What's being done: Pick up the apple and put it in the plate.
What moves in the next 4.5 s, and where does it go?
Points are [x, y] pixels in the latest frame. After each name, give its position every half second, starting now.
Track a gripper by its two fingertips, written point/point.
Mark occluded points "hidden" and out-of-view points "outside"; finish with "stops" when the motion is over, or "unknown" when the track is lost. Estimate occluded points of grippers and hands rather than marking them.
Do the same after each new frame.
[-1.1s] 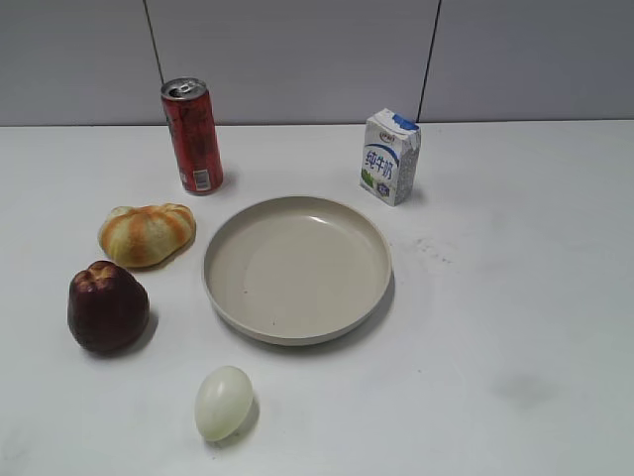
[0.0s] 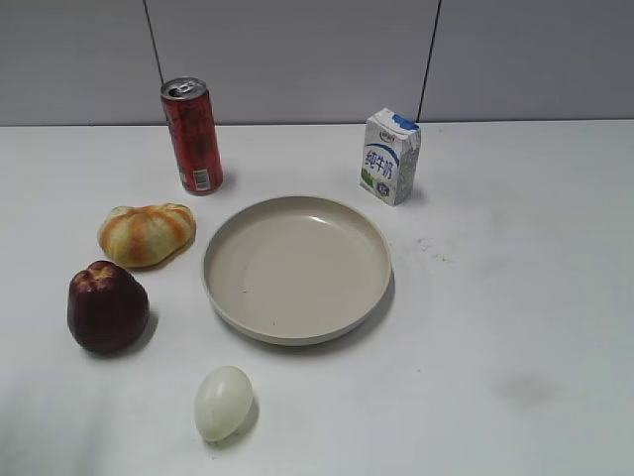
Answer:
dark red apple: [108, 306] [108, 306] [108, 306] [172, 234] [255, 220] [281, 251] stops
black robot gripper: outside [99, 234]/[103, 215] [126, 303]/[115, 279] [190, 237]/[175, 214] [275, 224]/[258, 201] [228, 200]/[223, 179] [108, 114]/[120, 98] outside outside outside

